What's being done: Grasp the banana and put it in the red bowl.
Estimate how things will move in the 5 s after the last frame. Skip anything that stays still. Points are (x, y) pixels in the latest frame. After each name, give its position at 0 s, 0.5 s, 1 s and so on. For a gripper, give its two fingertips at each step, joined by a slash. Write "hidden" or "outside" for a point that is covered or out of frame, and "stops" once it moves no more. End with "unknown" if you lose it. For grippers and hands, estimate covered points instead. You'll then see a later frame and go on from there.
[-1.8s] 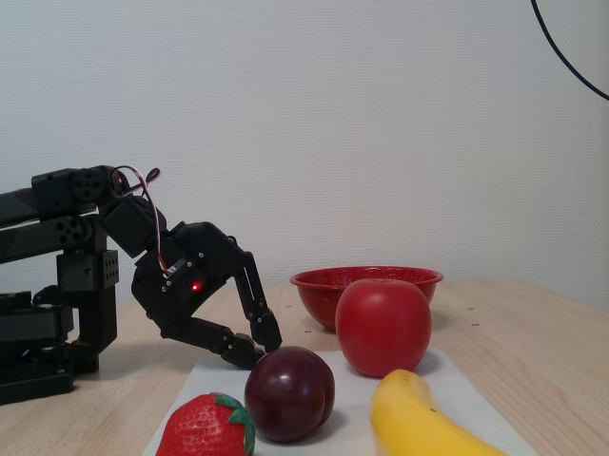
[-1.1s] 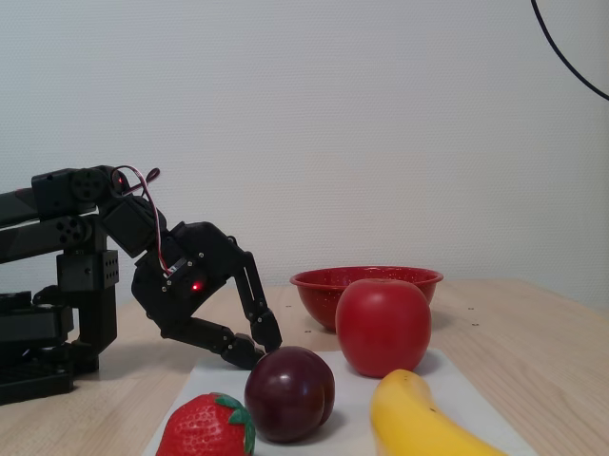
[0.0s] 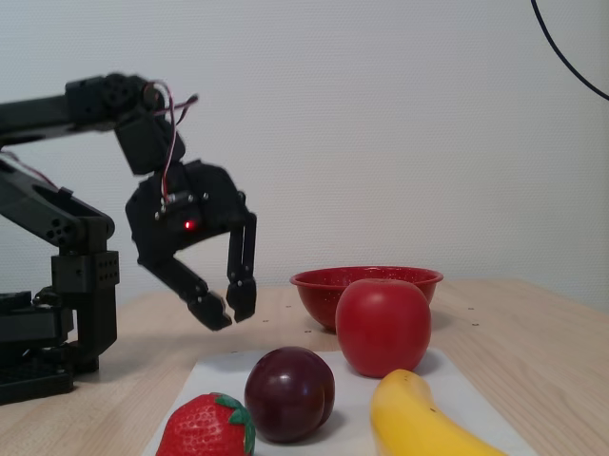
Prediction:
yellow banana: (424, 432) (424, 432) (424, 432) (424, 432) (424, 432) (424, 432) (424, 432) (429, 432) (420, 431) (415, 368) (400, 261)
black robot gripper: (225, 327)/(241, 319) (252, 265)/(269, 261) (290, 250)/(308, 245) (325, 307)/(355, 299) (304, 359)/(408, 339) (290, 416)/(450, 391) (326, 452)/(484, 429) (363, 454)/(481, 435) (363, 453)/(462, 434) (341, 382)/(435, 358) (324, 285)/(403, 250)

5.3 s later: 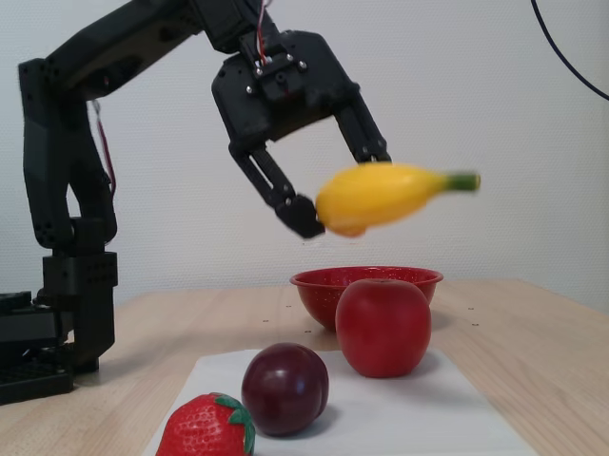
yellow banana: (383, 195) (378, 154) (374, 170) (384, 235) (385, 261) (385, 266) (364, 269) (346, 272) (350, 274) stops
black robot gripper: (316, 236)/(383, 192) (323, 197)/(367, 151) (328, 205)/(357, 171) (344, 262)/(371, 233) (347, 257)/(369, 232) (351, 224)/(367, 209) (329, 208)/(342, 197) (309, 226)/(322, 213) (317, 279)/(328, 264) (306, 326)/(317, 310) (266, 361)/(281, 345)

